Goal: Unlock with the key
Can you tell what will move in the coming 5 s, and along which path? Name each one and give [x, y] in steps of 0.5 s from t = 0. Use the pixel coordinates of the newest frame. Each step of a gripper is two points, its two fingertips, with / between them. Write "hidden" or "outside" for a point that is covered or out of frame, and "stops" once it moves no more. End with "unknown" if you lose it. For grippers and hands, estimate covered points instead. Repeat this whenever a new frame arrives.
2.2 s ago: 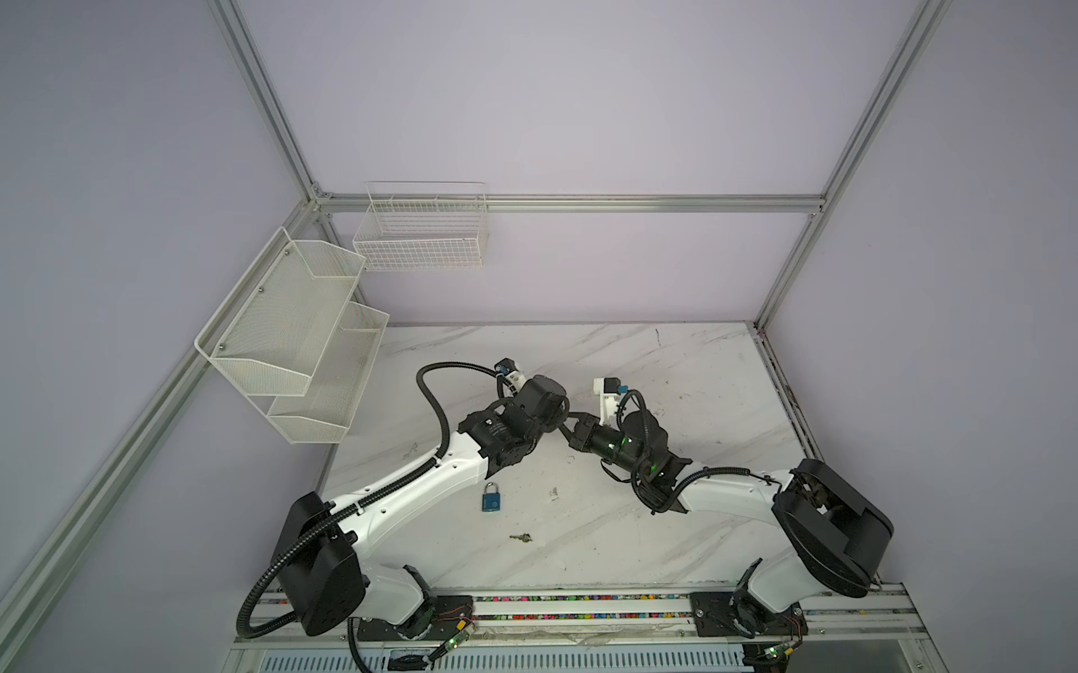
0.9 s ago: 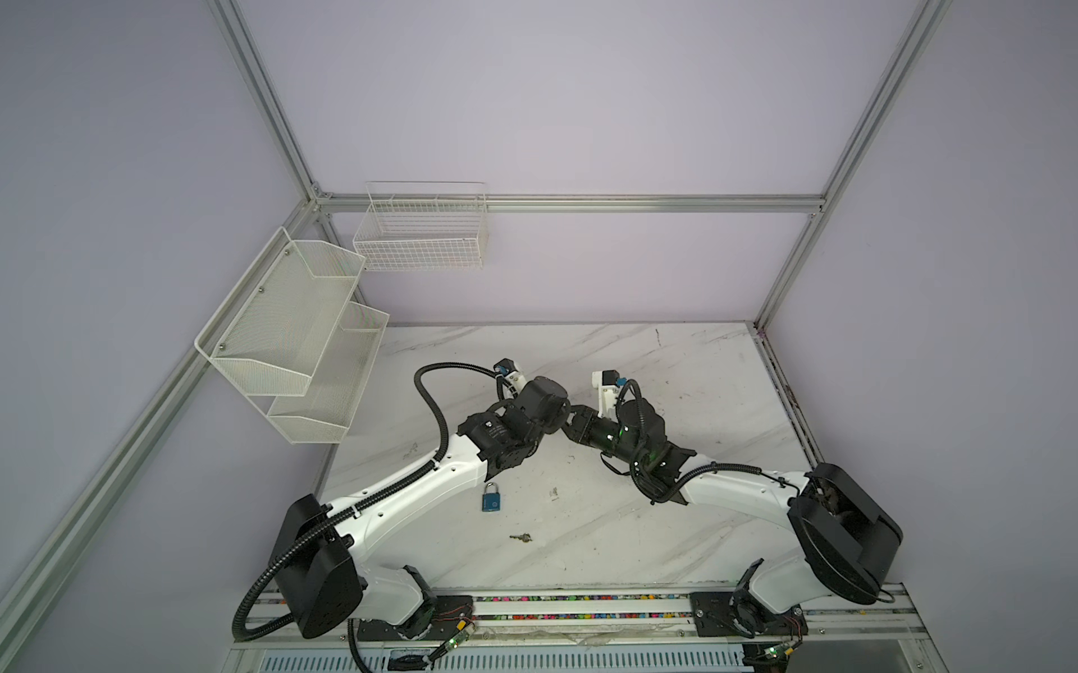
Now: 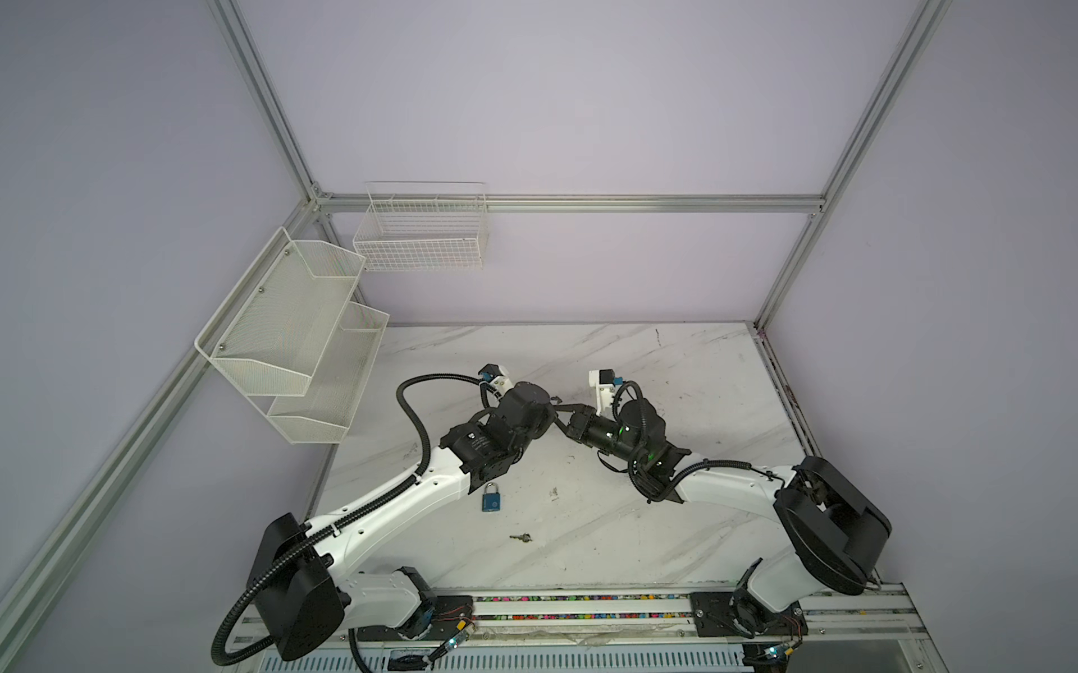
robot's right gripper: [546, 410]/[546, 410] [546, 403]/[546, 403] [548, 399]/[548, 400] [547, 402]/[551, 406] [566, 385]/[575, 389] [575, 370]/[589, 372] [566, 366]/[586, 363] [551, 377]/[574, 369] [555, 371]/[580, 362] [561, 380]/[586, 369] [570, 386]/[598, 374]

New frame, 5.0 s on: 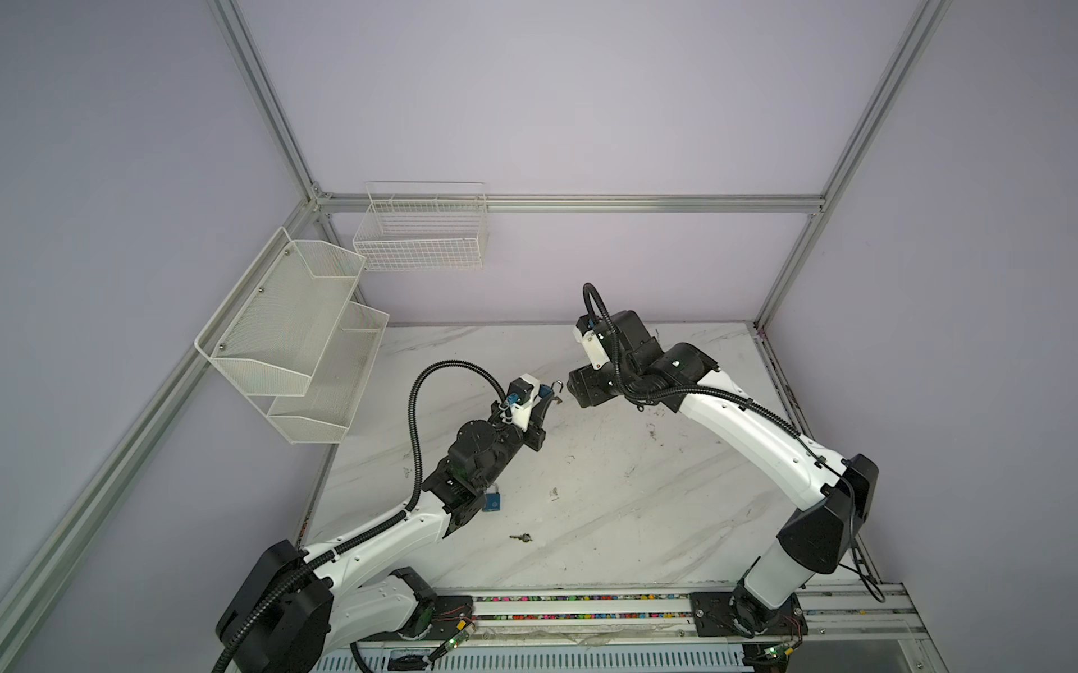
small blue padlock: [549, 392] [536, 402] hidden hidden hidden hidden [514, 419] stops
robot's left gripper: [543, 388]/[552, 393] [530, 401]/[540, 404] [529, 411]/[538, 410] [526, 409]/[535, 407] [510, 419]/[518, 418] [509, 420]/[521, 418] [500, 411]/[533, 406] [475, 422]/[517, 409] [453, 439]/[493, 421] [438, 452]/[477, 429] [433, 456]/[471, 431]
robot's right gripper: [570, 386]/[598, 374] [589, 379]/[621, 374] [591, 399]/[619, 401] [592, 398]/[618, 402] [589, 403]/[615, 407] [588, 401]/[614, 405] [588, 407]/[614, 410] [547, 446]/[575, 438] [526, 509]/[551, 491] [521, 544]/[538, 526] [525, 541]/[534, 530]

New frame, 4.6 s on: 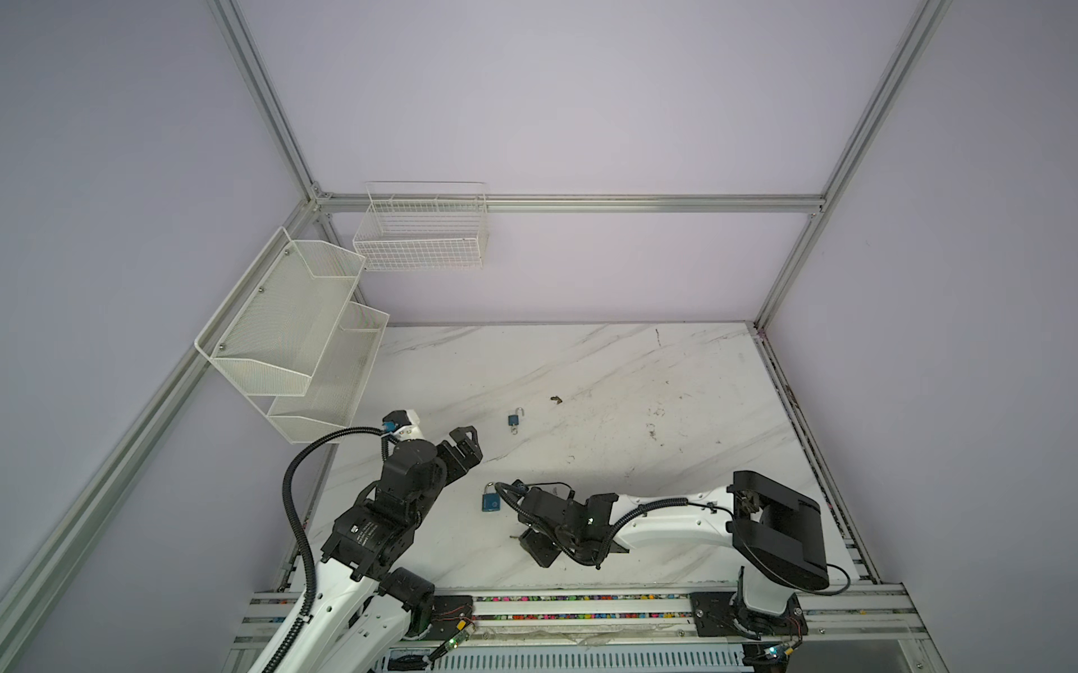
robot's left gripper: [436, 454]/[474, 430] [433, 455]/[471, 431] [433, 456]/[471, 431] [434, 456]/[472, 432] [441, 450]/[477, 425] [457, 442]/[487, 415] [485, 435]/[507, 404] [503, 420]/[515, 386] [508, 411]/[516, 377] [506, 401]/[511, 377] [505, 394]/[508, 379]
robot's right gripper: [523, 545]/[539, 527] [524, 539]/[531, 530] [525, 537]/[531, 531] [525, 535]/[528, 532] [530, 530]/[531, 528] [539, 481]/[540, 480] [535, 440]/[536, 440] [510, 401]/[512, 400] [499, 403]/[500, 403] [505, 403]/[506, 402] [511, 402]/[512, 402]

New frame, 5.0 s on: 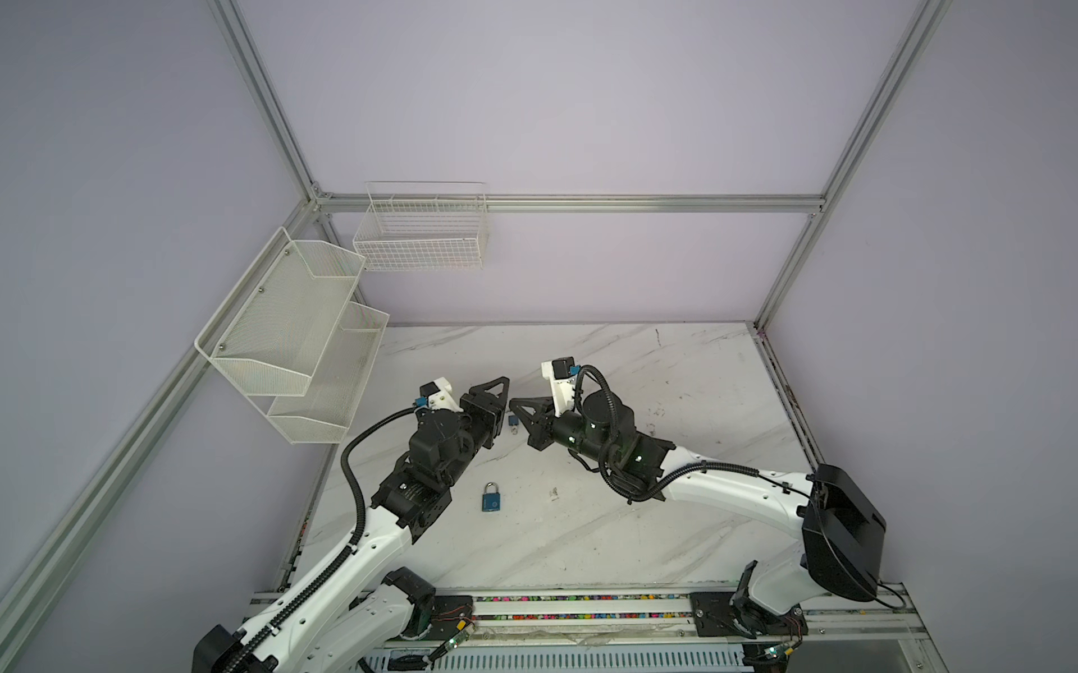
silver key: hidden [509, 399] [508, 399] [510, 396] [517, 386] [527, 376] stops
robot's left gripper: [505, 394]/[508, 379] [506, 390]/[507, 384] [506, 388]/[506, 387] [506, 391]/[507, 390] [520, 380]/[521, 380] [528, 370]/[529, 370] [534, 370]/[535, 370] stops
robot's right gripper: [511, 402]/[512, 402] [513, 399]/[514, 399] [514, 399]/[515, 398] [521, 393]/[533, 387] [533, 406]/[539, 404] [529, 401]/[534, 398] [529, 393]/[532, 390] stops

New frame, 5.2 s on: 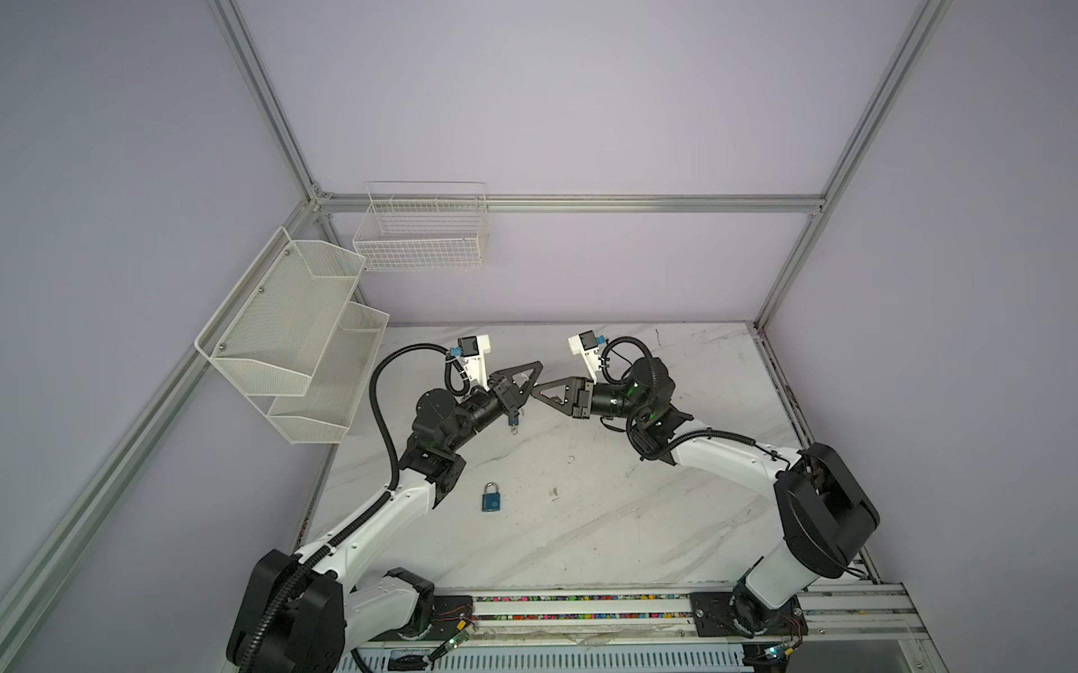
silver key: [534, 379] [534, 382] [552, 383] [558, 394] [557, 412] [556, 429] stops
robot's left gripper: [541, 366]/[542, 366] [536, 367]/[550, 371] [500, 380]/[527, 377] [477, 456]/[512, 446] [468, 489]/[506, 477] [473, 498]/[509, 487] [478, 508]/[510, 501] [484, 506]/[511, 500] [491, 503]/[511, 498] stops
robot's right gripper: [531, 392]/[531, 392] [535, 386]/[535, 386] [556, 384]/[556, 384] [567, 414]/[568, 414] [560, 442]/[561, 441] stops

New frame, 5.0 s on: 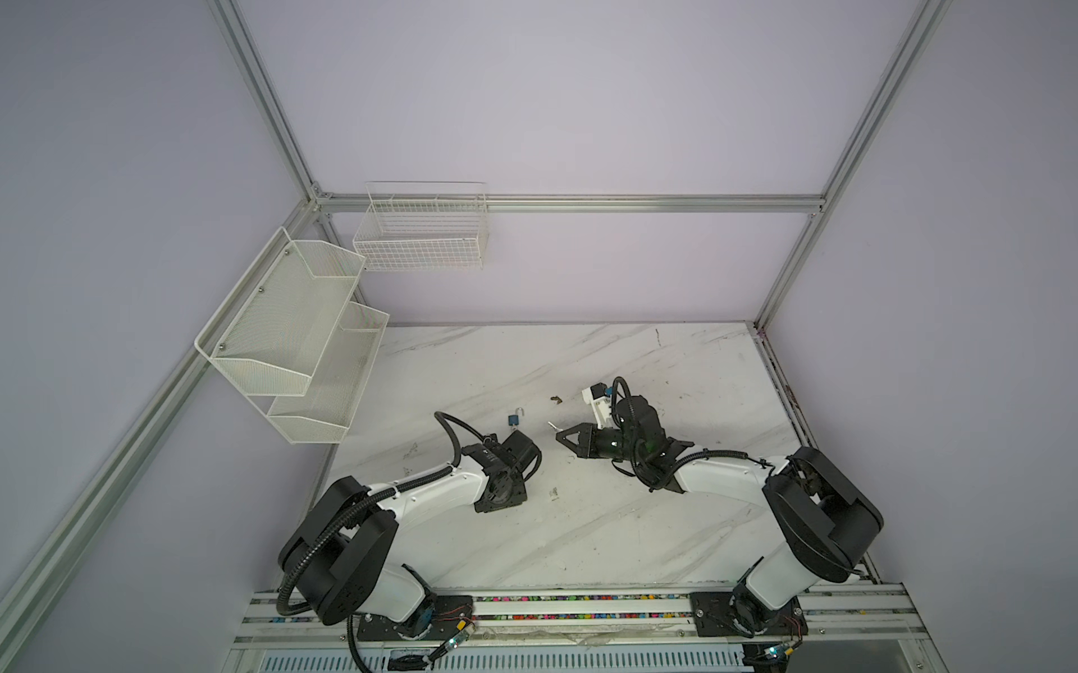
silver key: [552, 427] [559, 425] [544, 436] [529, 448] [522, 449] [521, 449] [518, 448] [518, 447] [519, 446] [519, 446] hidden
robot's left gripper: [496, 500]/[511, 496] [497, 478]/[513, 472] [500, 446]/[513, 437] [500, 436]/[512, 425] stops
robot's right gripper: [557, 437]/[558, 437] [564, 432]/[565, 432] [548, 445]/[549, 445] [530, 455]/[532, 455] [525, 457]/[527, 457] [522, 455]/[523, 455] [520, 452]/[521, 452] stops

